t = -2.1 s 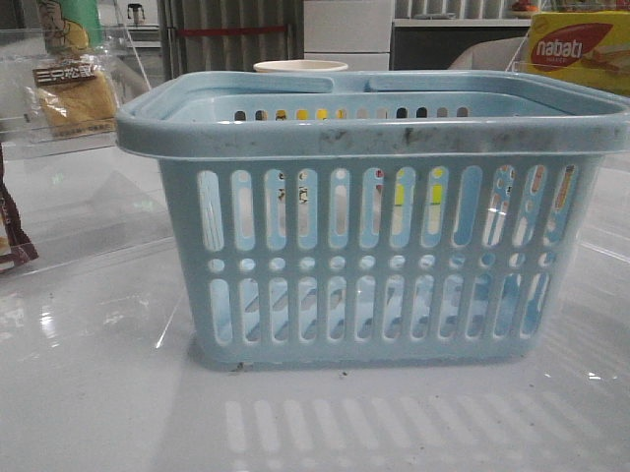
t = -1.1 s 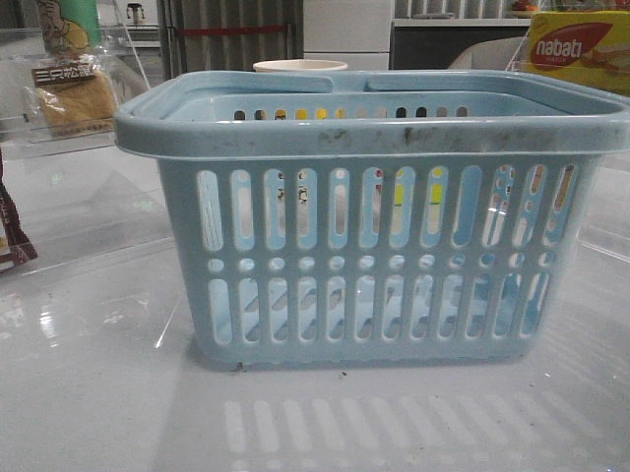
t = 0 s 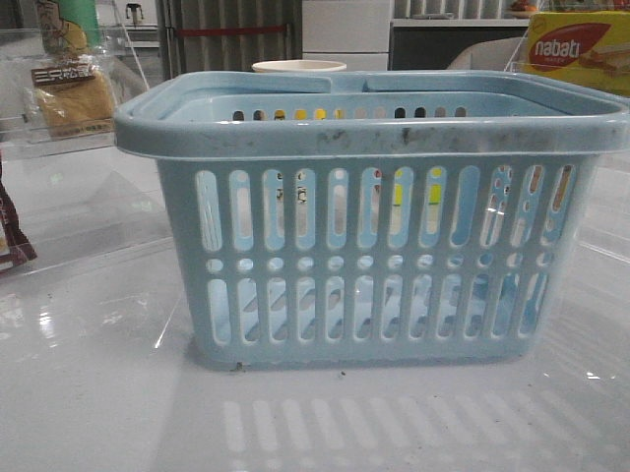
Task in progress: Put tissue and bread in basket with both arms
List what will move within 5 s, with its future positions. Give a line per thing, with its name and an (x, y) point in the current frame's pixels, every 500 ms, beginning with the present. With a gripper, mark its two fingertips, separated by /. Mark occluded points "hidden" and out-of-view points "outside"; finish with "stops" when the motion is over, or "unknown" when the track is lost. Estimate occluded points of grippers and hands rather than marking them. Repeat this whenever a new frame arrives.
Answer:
black tissue pack: hidden (460, 46) (392, 206) (441, 287) (449, 300) stops
left gripper: outside outside outside outside outside outside outside outside outside (37, 64)/(46, 51) (52, 66)/(58, 54)
right gripper: outside (458, 38)/(490, 44) (374, 101)/(439, 103) outside outside outside outside outside outside outside outside

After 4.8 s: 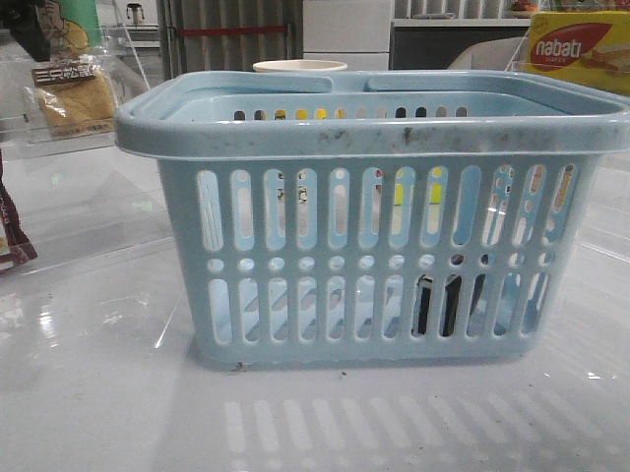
bread in clear wrapper: (74, 95) (73, 94) (70, 93) (72, 90) (100, 45) (156, 9) (280, 59) (309, 171) (323, 224) stops
left gripper: (41, 60)/(48, 47) (70, 78)/(76, 65) (64, 84)/(72, 72) (49, 85)/(58, 73) outside outside outside (241, 16)/(299, 24) (237, 25)/(286, 31) outside outside

